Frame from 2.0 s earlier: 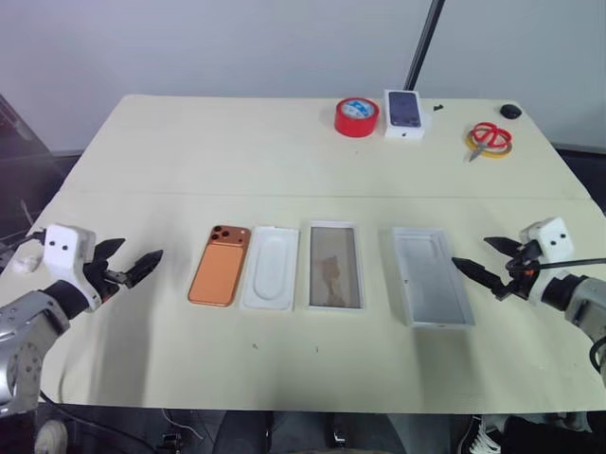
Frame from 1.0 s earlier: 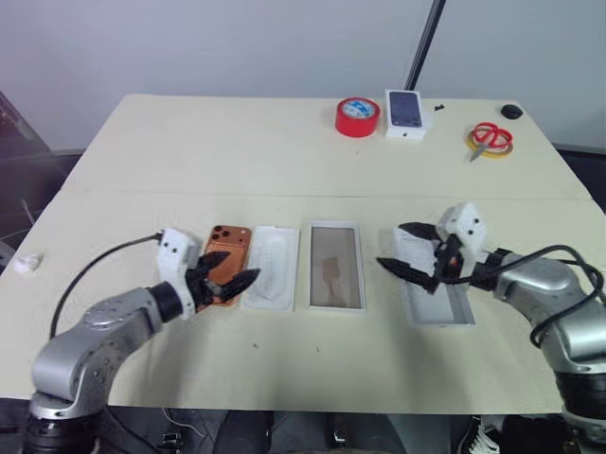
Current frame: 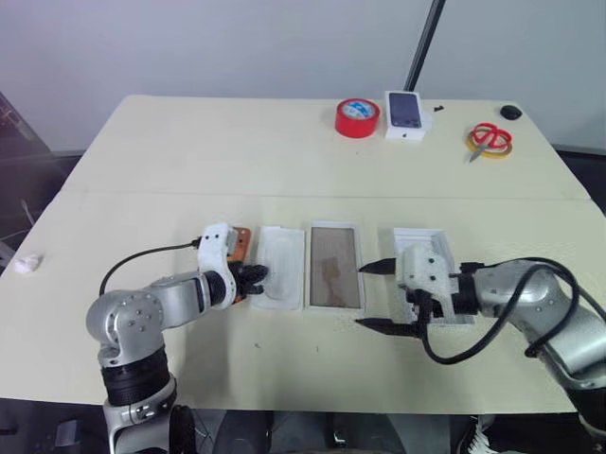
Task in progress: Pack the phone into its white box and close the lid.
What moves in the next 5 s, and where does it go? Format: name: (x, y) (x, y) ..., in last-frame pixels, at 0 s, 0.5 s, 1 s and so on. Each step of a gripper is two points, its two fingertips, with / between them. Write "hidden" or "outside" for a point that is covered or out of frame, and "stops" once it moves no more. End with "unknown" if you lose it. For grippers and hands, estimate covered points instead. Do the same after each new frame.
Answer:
white insert tray: (278, 268) (269, 249) (265, 238) (283, 247) (300, 256) (305, 257) (306, 256) (307, 255) (309, 255) (312, 255) (315, 256)
white box base: (335, 266) (328, 267) (315, 267) (311, 264) (307, 260) (306, 259) (307, 257) (307, 257) (309, 257) (312, 257) (315, 258)
left gripper: (268, 270)/(263, 288) (256, 252)/(255, 269) (251, 240)/(247, 257) (268, 240)/(259, 259) (286, 240)/(271, 261) (267, 252)/(251, 263) (250, 282)/(234, 272) (248, 289)/(232, 275) (250, 289)/(234, 275) (250, 288)/(234, 275) (187, 266)/(157, 275)
right gripper: (355, 321)/(358, 270) (331, 328)/(332, 300) (321, 304)/(326, 297) (332, 274)/(337, 269) (343, 243)/(348, 240) (331, 237)/(333, 232) (309, 242)/(313, 238) (305, 246)/(309, 242) (307, 252)/(311, 247) (315, 266)/(318, 261) (270, 268)/(273, 262)

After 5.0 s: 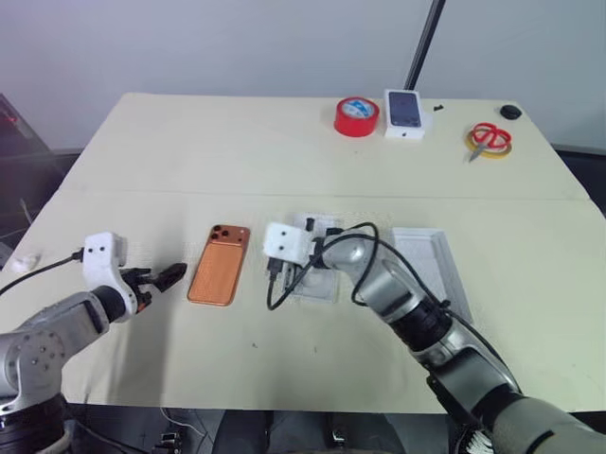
orange phone: (220, 265) (225, 265) (234, 265) (233, 264) (232, 262) (234, 258) (239, 236) (312, 251) (314, 254) (315, 255) (327, 261)
white insert tray: (315, 256) (315, 256) (315, 256) (315, 256) (315, 256) (315, 256) (315, 256) (315, 256) (315, 256) (315, 256) (327, 262)
white box base: (315, 258) (315, 258) (315, 258) (315, 258) (315, 258) (315, 258) (315, 258) (315, 258) (315, 258) (315, 258) (327, 263)
left gripper: (187, 266)/(157, 275) (234, 262)/(205, 273) (246, 263)/(217, 275) (244, 258)/(219, 271) (242, 257)/(223, 267) (227, 254)/(223, 261) (230, 232)/(226, 239) (305, 243)/(300, 250) (312, 238)/(298, 251) (274, 238)/(257, 260) (280, 250)/(273, 267)
right gripper: (270, 268)/(273, 262) (258, 277)/(259, 271) (258, 277)/(259, 271) (257, 277)/(259, 271) (256, 277)/(258, 271) (256, 277)/(258, 271) (282, 233)/(286, 230) (371, 242)/(376, 240) (375, 240)/(379, 238) (365, 251)/(369, 249) (364, 259)/(368, 256)

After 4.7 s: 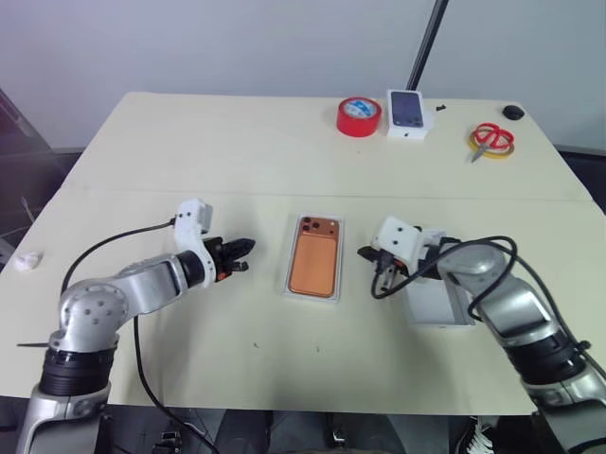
orange phone: (315, 255) (335, 264) (362, 279) (374, 288) stops
white insert tray: (315, 256) (335, 265) (362, 280) (374, 289) stops
white box base: (315, 258) (335, 266) (362, 281) (374, 290) stops
white box lid with orange phone picture: (433, 277) (439, 280) (447, 282) (452, 282) (451, 278) (450, 270) (446, 241) (384, 251) (322, 260) (343, 268) (357, 276)
left gripper: (255, 241)/(247, 266) (296, 257)/(291, 268) (334, 274)/(330, 277) (337, 282)/(333, 285) (332, 289)/(327, 292) (334, 300)/(330, 303) (330, 305)/(327, 308) (317, 274)/(313, 278) (304, 243)/(300, 247) (330, 249)/(326, 253) (334, 251)/(329, 255)
right gripper: (357, 252)/(361, 250) (369, 264)/(372, 260) (390, 280)/(393, 276) (409, 296)/(416, 278) (414, 293)/(421, 274) (416, 283)/(421, 276) (419, 248)/(422, 251) (362, 252)/(366, 254) (305, 255)/(309, 258) (364, 256)/(366, 253) (409, 255)/(411, 248)

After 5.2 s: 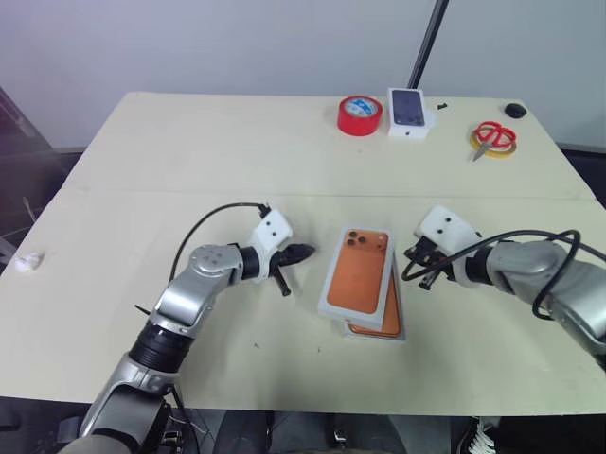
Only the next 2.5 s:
white box lid with orange phone picture: (358, 276) (375, 279) (378, 287) (378, 288) (377, 290) (374, 290)
left gripper: (315, 249)/(312, 253) (343, 268)/(339, 270) (346, 276)/(342, 279) (347, 265)/(343, 268) (353, 263)/(349, 266) (354, 266)/(349, 269)
right gripper: (404, 253)/(408, 251) (401, 268)/(405, 264) (406, 288)/(410, 284) (414, 290)/(418, 287) (407, 312)/(411, 309) (399, 323)/(402, 320)

